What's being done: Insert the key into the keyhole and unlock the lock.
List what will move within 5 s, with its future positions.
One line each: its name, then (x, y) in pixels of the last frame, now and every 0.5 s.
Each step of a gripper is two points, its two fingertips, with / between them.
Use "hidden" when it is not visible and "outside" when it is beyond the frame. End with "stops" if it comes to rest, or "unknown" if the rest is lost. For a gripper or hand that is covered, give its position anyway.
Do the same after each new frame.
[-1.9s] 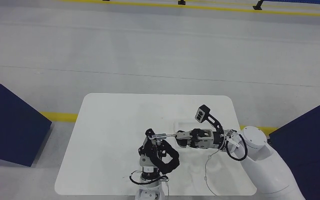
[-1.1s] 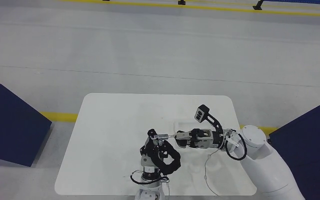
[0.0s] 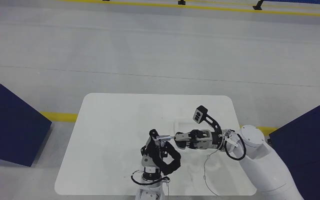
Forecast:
small metal key: (174, 137) (173, 137) (173, 136) (172, 134) (173, 134) (174, 135) (174, 136) (175, 138) (177, 139) (179, 141) (180, 143)
right gripper: (174, 136)/(174, 138) (174, 135)/(174, 138) (174, 135)/(173, 141) (178, 130)/(175, 142) (178, 133)/(179, 139) (177, 134)/(177, 139) (178, 133)/(177, 140) (179, 134)/(179, 141) (179, 136)/(180, 140) (180, 139)/(180, 141) (181, 140)/(181, 143)

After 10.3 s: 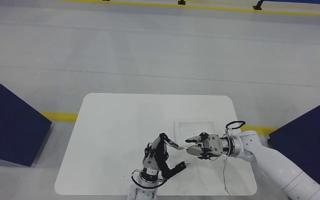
black chain lock with silver cylinder: (167, 157) (167, 157) (167, 156) (168, 155) (165, 144) (160, 133) (158, 137) (159, 147) (158, 149) (157, 151) (156, 155)
small metal key: (179, 148) (178, 147) (177, 145) (176, 142) (172, 131) (171, 121) (173, 132) (172, 150) (164, 148) (157, 146) (154, 141)
left gripper: (159, 137)/(162, 138) (158, 136)/(161, 138) (159, 134)/(162, 136) (161, 131)/(164, 133) (158, 119)/(161, 121) (158, 107)/(161, 110) (163, 116)/(165, 119) (166, 134)/(168, 137) (163, 137)/(166, 140) (161, 141)/(163, 143) (159, 146)/(161, 148)
right gripper: (185, 141)/(186, 149) (194, 121)/(195, 154) (205, 112)/(200, 146) (213, 107)/(204, 140) (216, 105)/(206, 137) stops

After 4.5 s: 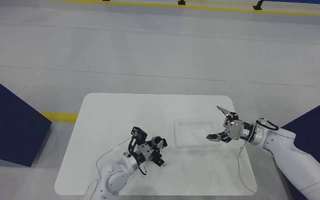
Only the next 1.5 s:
small metal key: (157, 146) (154, 141) stops
left gripper: (161, 141)/(163, 143) (159, 146)/(161, 148) (149, 134)/(164, 146) (136, 119)/(160, 134)

